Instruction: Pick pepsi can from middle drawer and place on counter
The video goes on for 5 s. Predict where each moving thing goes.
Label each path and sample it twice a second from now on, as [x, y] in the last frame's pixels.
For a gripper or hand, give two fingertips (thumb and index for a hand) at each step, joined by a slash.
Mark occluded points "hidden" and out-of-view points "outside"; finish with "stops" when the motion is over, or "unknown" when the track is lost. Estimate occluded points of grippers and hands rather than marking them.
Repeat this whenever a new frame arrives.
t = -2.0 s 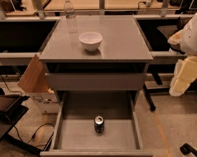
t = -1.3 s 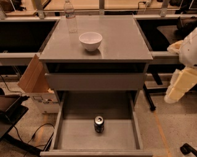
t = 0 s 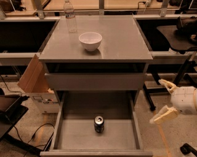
robot gripper: [151, 122]/[159, 81] [145, 123]/[154, 84] [132, 128]/[140, 94] [119, 135]/[126, 105] [110, 138]/[117, 109] [103, 139]/[111, 112] [97, 138]/[108, 112] [94, 135]/[104, 112] [93, 129]/[98, 115] [93, 127]/[97, 116] [93, 126]/[96, 115]

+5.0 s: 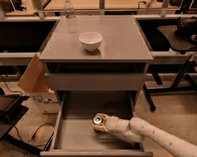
blue pepsi can: [98, 124] [98, 115] [100, 99] [102, 75] [103, 51] [104, 40] [109, 19] [112, 6] [114, 3] [117, 13] [118, 24]
robot gripper: [93, 126]/[96, 115] [92, 116]/[96, 105] [93, 99]/[98, 88] [94, 73]/[100, 61] [95, 46]/[102, 36] [96, 35]/[103, 26] [100, 11]/[106, 4] outside outside [111, 10]/[116, 5] [111, 17]/[116, 13]

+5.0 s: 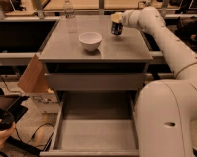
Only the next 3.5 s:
blue pepsi can: [118, 24] [118, 29] [118, 29] [117, 29] stops
robot gripper: [111, 17]/[116, 13] [112, 23]/[117, 19] [113, 24]/[118, 20] [109, 25]/[117, 20] [106, 26]/[117, 20] [106, 27]/[118, 20] [113, 28]/[125, 21] [124, 25]/[135, 19]
human hand: [1, 120]/[14, 123] [2, 115]/[19, 114] [0, 118]/[7, 114] outside outside outside outside outside

